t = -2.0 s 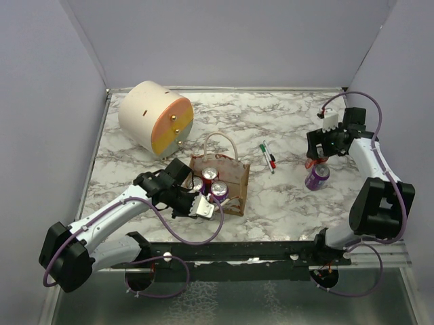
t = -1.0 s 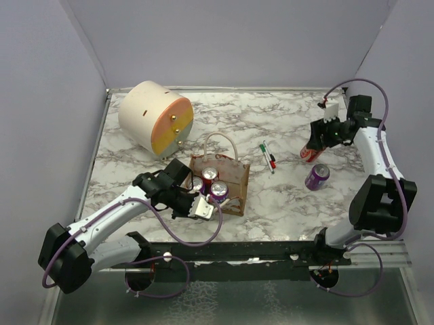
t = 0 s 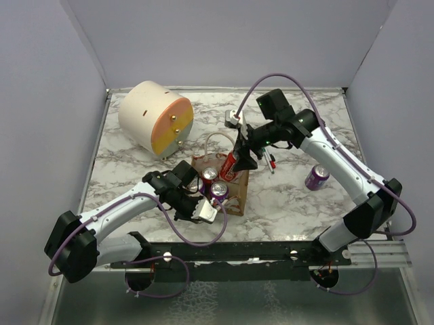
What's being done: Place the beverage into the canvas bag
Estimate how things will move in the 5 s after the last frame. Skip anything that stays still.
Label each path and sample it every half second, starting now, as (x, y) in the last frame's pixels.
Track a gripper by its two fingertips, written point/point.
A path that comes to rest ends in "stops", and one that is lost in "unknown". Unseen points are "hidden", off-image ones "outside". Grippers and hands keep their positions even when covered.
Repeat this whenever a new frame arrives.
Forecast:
red soda can: (231, 167) (231, 170) (231, 175) (231, 180) stops
robot's right gripper: (233, 167)/(234, 151) (230, 171)/(232, 155) (230, 178)/(232, 162) (228, 182)/(229, 166) (228, 183)/(226, 167) (227, 185)/(224, 170) (227, 186)/(224, 171) (227, 188)/(224, 173) (227, 189)/(223, 173) (227, 192)/(223, 173) (226, 186)/(223, 164)

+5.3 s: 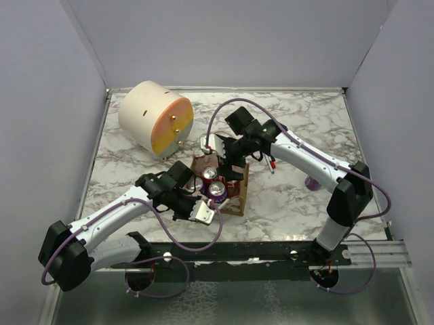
purple soda can: (317, 177) (317, 177) (317, 177) (317, 177) (317, 177) (317, 177) (317, 177) (317, 177) (296, 173) (267, 169) (238, 164)
robot's left gripper: (200, 220)/(199, 221) (199, 219)/(198, 222) (202, 206)/(193, 224) (206, 193)/(197, 216) (216, 199)/(213, 210) (215, 216)/(214, 220) (212, 224)/(211, 227) (211, 222)/(210, 225) (211, 221)/(209, 224) stops
robot's right gripper: (225, 181)/(222, 158) (242, 160)/(245, 136) (273, 155)/(284, 132) (273, 155)/(283, 133) (285, 165)/(299, 146) (294, 163)/(313, 148) (305, 170)/(327, 158) (309, 176)/(328, 167) (309, 177)/(322, 170) (297, 145)/(307, 134) (243, 161)/(244, 145)

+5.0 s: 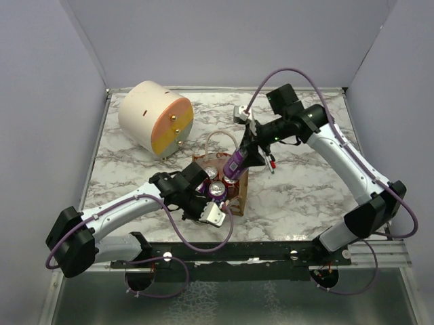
purple soda can: (236, 164) (232, 179) (237, 184) (236, 186) (235, 188) (234, 190) (231, 192) (230, 193) stops
robot's left gripper: (208, 220)/(206, 223) (208, 219)/(206, 222) (210, 216)/(208, 220) (212, 215)/(209, 220) (213, 213)/(209, 221) (214, 212)/(209, 220) (215, 211)/(209, 220) (213, 214)/(208, 223) (211, 216)/(205, 225) (211, 219)/(204, 228) (209, 221)/(203, 229)
robot's right gripper: (240, 165)/(240, 149) (236, 180)/(234, 165) (243, 185)/(240, 169) (241, 189)/(238, 172) (243, 190)/(239, 173) (241, 193)/(237, 177) (237, 195)/(233, 179) (233, 197)/(230, 182) (232, 198)/(229, 183) stops

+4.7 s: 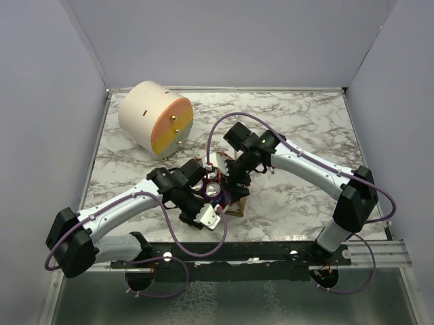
robot's left gripper: (210, 220)/(203, 229) (208, 222)/(203, 230) (208, 222)/(203, 229) (210, 219)/(205, 227) (212, 215)/(207, 223) (211, 207)/(206, 218) (209, 184)/(206, 199) (197, 160)/(201, 176) (164, 132)/(180, 148) (132, 125)/(158, 135) (120, 122)/(148, 127)
robot's right gripper: (231, 200)/(228, 184) (230, 201)/(226, 186) (228, 203)/(224, 183) (228, 202)/(224, 182) (232, 199)/(228, 180) (232, 187)/(229, 166) (240, 171)/(242, 149) (270, 155)/(282, 136) (282, 141)/(304, 126) (287, 128)/(312, 117) (286, 126)/(311, 117)

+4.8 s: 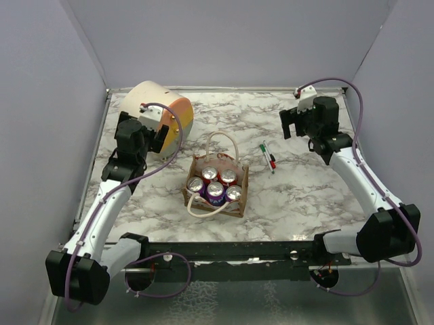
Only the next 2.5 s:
robot's left gripper: (127, 125)/(154, 133) (116, 124)/(146, 126) (121, 125)/(150, 130) (118, 129)/(148, 133) stops
robot's right gripper: (284, 124)/(309, 115) (292, 124)/(319, 116) (300, 126)/(329, 117) (303, 135)/(333, 125) stops

